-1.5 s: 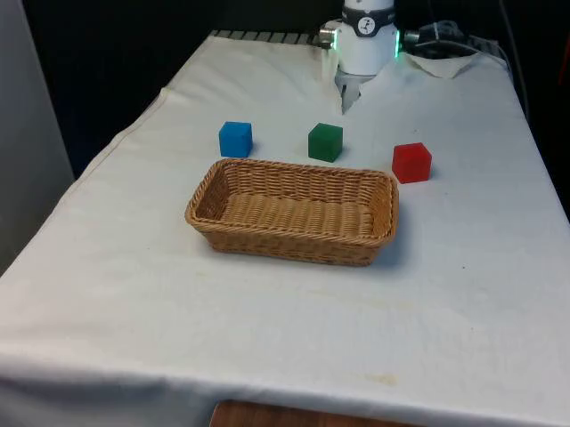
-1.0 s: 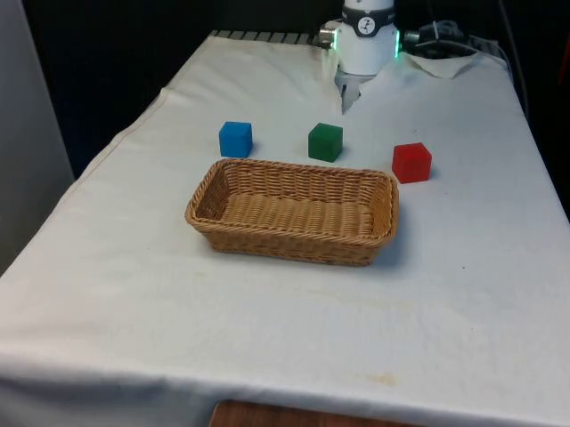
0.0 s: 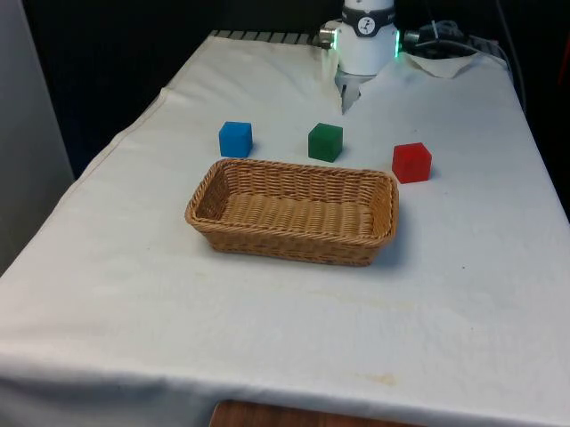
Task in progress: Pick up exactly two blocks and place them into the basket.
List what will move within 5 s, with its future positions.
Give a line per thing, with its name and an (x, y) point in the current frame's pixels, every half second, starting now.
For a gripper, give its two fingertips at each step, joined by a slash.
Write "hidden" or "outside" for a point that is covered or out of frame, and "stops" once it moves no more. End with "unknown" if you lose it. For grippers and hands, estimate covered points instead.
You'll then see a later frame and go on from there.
black robot gripper: outside outside outside (315, 30)/(373, 36) (313, 51)/(367, 62) (308, 75)/(357, 87) (301, 93)/(348, 107) (295, 110)/(340, 124) (293, 120)/(336, 133) (296, 119)/(338, 130) (302, 109)/(347, 121)

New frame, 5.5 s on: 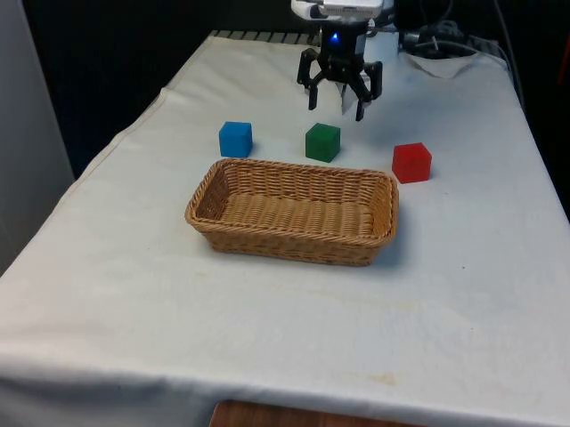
green block: (322, 142) (322, 142) (322, 142) (320, 142) (313, 141) (318, 133) (328, 124) (323, 124) (318, 125) (314, 124) (311, 122)
black robot gripper: (312, 109)/(358, 120) (308, 118)/(354, 133) (295, 125)/(339, 141) (294, 128)/(333, 144) (299, 132)/(328, 145) (305, 125)/(334, 138) (313, 115)/(344, 125) (308, 115)/(339, 127) (303, 115)/(335, 128) (299, 114)/(331, 127) (296, 112)/(329, 125)

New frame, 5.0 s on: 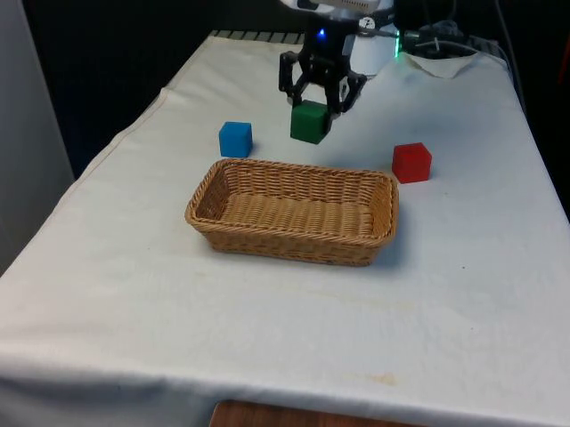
green block: (311, 122) (300, 124) (291, 136) (283, 164) (282, 184) (281, 193) stops
black robot gripper: (296, 112)/(329, 125) (284, 114)/(319, 128) (275, 125)/(311, 141) (267, 152)/(303, 169) (266, 172)/(301, 188) (256, 173)/(310, 196) (256, 165)/(311, 186) (264, 138)/(322, 157) (270, 115)/(330, 131) (270, 102)/(330, 115) (263, 97)/(322, 107)

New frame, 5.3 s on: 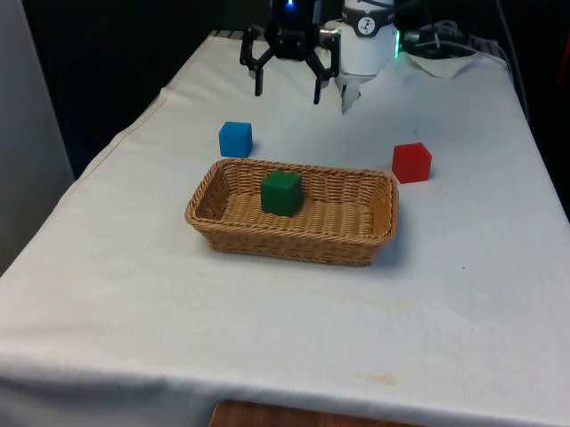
black robot gripper: (258, 95)/(316, 103) (249, 95)/(305, 101) (234, 95)/(288, 99) (223, 96)/(275, 99) (218, 99)/(268, 101) (214, 101)/(264, 106) (214, 104)/(264, 110) (219, 109)/(268, 114) (219, 113)/(268, 118) (208, 113)/(257, 119) (207, 117)/(256, 124)

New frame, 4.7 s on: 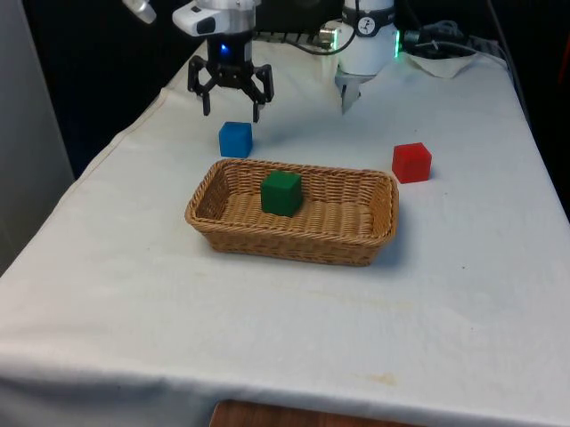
blue block: (235, 140) (235, 140) (235, 140) (235, 140) (235, 140) (235, 140) (232, 139) (228, 137) (225, 128) (222, 119) (215, 117)
black robot gripper: (207, 115)/(256, 121) (207, 118)/(256, 126) (207, 123)/(255, 132) (209, 126)/(257, 136) (210, 129)/(256, 139) (209, 131)/(255, 141) (212, 132)/(250, 141) (215, 131)/(244, 139) (211, 124)/(241, 131) (207, 117)/(238, 123) (199, 116)/(232, 121)

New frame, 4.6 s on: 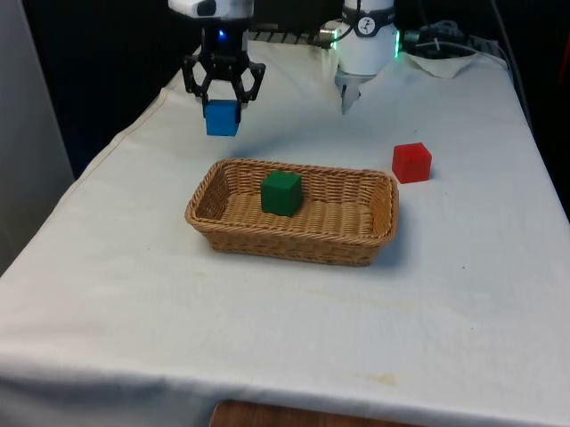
blue block: (222, 117) (214, 117) (208, 117) (213, 115) (230, 111) (256, 109) (284, 118) (308, 142) (326, 173) (335, 197) (338, 209)
black robot gripper: (206, 116)/(238, 121) (198, 116)/(230, 121) (192, 116)/(225, 122) (196, 115)/(231, 122) (212, 111)/(248, 117) (237, 109)/(275, 114) (264, 119)/(304, 123) (288, 144)/(328, 148) (305, 175)/(346, 178) (314, 196)/(359, 199) (313, 203)/(371, 204)

